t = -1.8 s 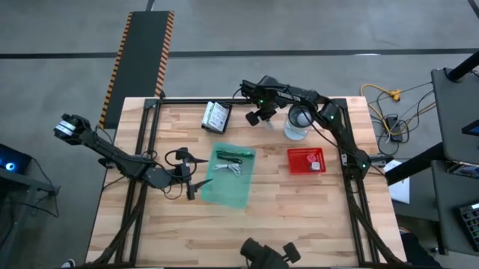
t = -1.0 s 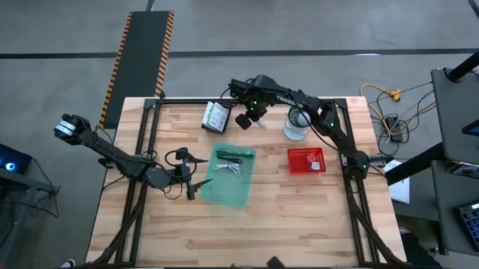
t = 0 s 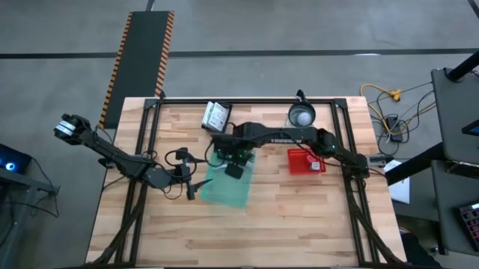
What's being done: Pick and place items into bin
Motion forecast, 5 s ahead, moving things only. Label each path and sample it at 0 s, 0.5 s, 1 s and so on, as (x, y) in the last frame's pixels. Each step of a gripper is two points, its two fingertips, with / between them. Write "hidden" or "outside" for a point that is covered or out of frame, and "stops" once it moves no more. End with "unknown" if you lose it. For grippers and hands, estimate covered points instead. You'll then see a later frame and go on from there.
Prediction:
white bundled cable: (241, 161) (237, 177) (233, 185) (231, 187) (231, 188) (231, 188) (231, 188) (231, 188) hidden (231, 188) (231, 188)
robot's left gripper: (209, 161)/(212, 178) (209, 161)/(212, 178) (209, 161)/(212, 178) (209, 161)/(212, 178) (209, 161)/(212, 178) (209, 161)/(212, 178) (209, 161)/(212, 178) (209, 161)/(212, 178) (207, 162)/(209, 178) (206, 163)/(208, 180) (201, 166)/(201, 185)
robot's right gripper: (240, 159)/(240, 158) (232, 174)/(232, 174) (226, 183)/(226, 183) (227, 185)/(227, 184) (229, 186)/(229, 186) (228, 187)/(229, 185) (227, 190)/(230, 182) (224, 191)/(226, 182) (225, 192)/(225, 183) (219, 210)/(219, 204) (239, 197)/(239, 195)

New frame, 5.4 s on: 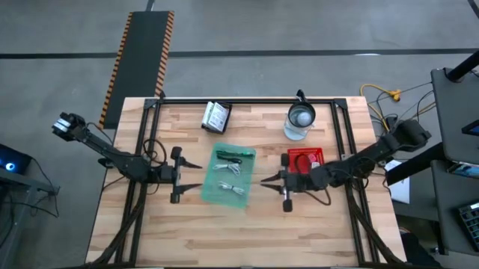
robot's left gripper: (202, 168)/(202, 183) (205, 164)/(205, 165) (197, 161)/(197, 161) (193, 163)/(193, 163) (189, 162)/(189, 162) (188, 164)/(188, 164) (192, 155)/(192, 155) stops
robot's right gripper: (259, 185)/(259, 183) (265, 182)/(265, 180) (265, 182)/(265, 181) (266, 182)/(266, 181) (266, 182)/(266, 181) (266, 180)/(266, 178) (266, 179)/(266, 177) (276, 184)/(276, 182) (288, 174)/(287, 173) (292, 163)/(292, 162) (294, 153)/(294, 152)

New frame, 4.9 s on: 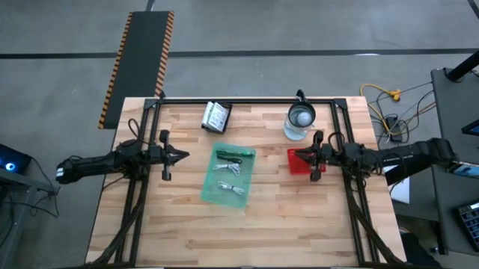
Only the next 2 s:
robot's right gripper: (293, 153)/(293, 152) (300, 152)/(300, 151) (303, 157)/(303, 155) stops

